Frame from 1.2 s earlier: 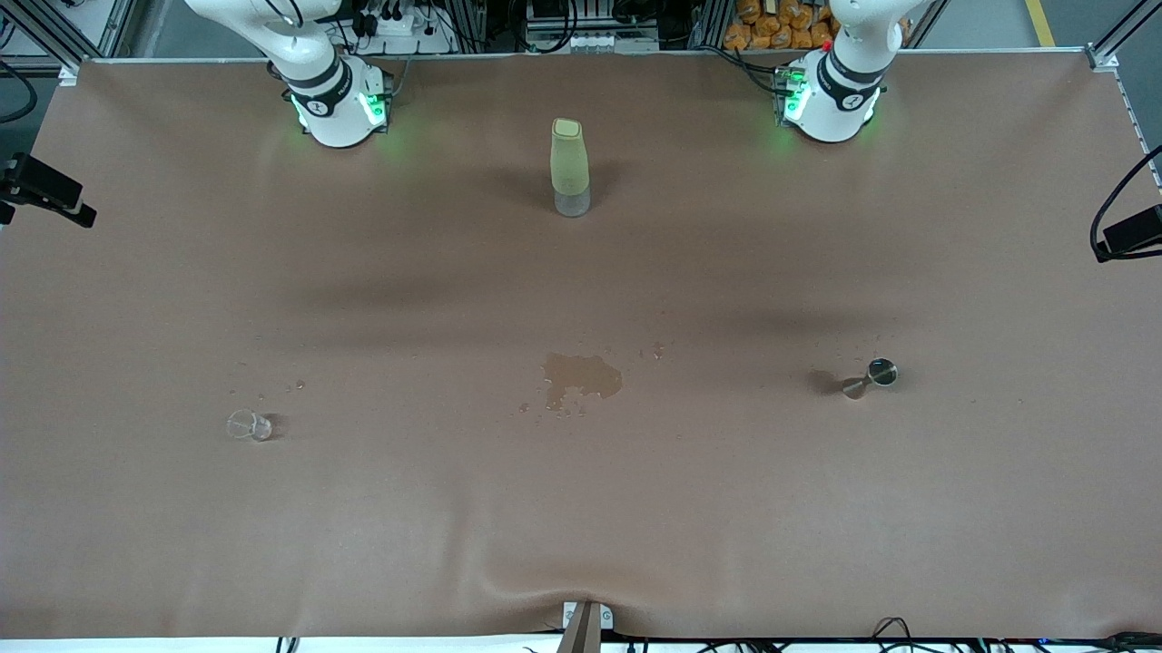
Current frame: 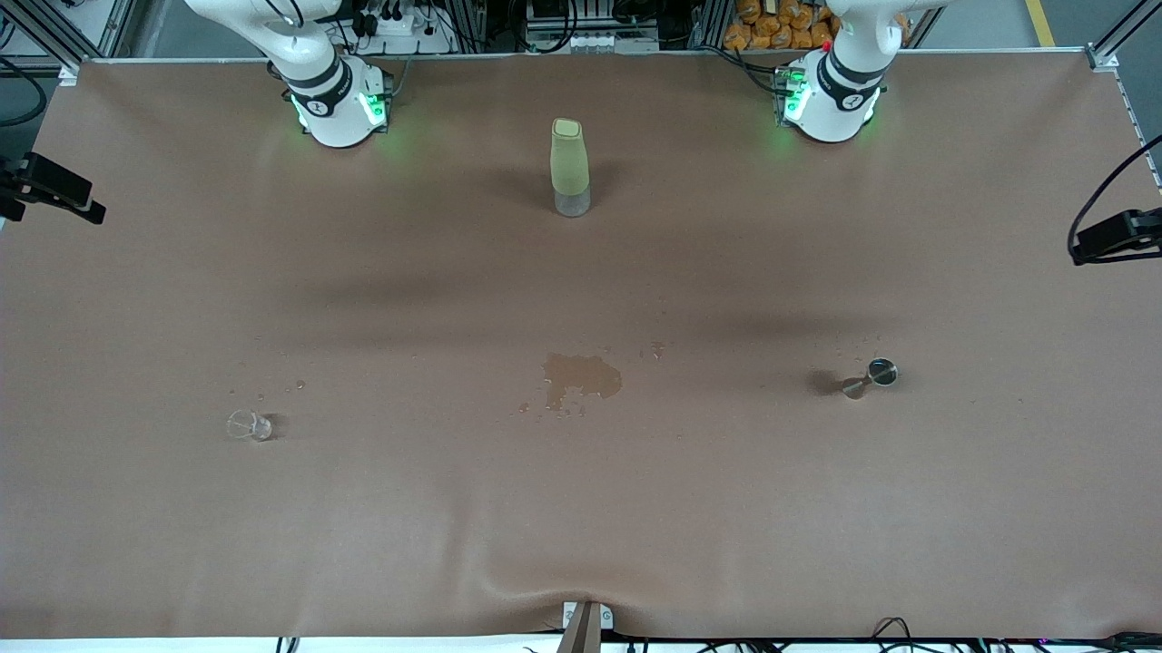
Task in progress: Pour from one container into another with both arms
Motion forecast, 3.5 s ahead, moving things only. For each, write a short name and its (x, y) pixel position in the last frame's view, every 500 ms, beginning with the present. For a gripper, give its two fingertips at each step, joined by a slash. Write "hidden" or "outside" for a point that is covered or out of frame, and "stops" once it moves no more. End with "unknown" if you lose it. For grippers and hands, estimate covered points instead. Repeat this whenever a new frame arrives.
robot's left gripper: (1078, 259)/(1156, 247) (1054, 259)/(1134, 252) (1028, 259)/(1108, 255) (1011, 257)/(1092, 258) (986, 264)/(1067, 266) (971, 268)/(1047, 261) (981, 255)/(1058, 247) (988, 255)/(1065, 246)

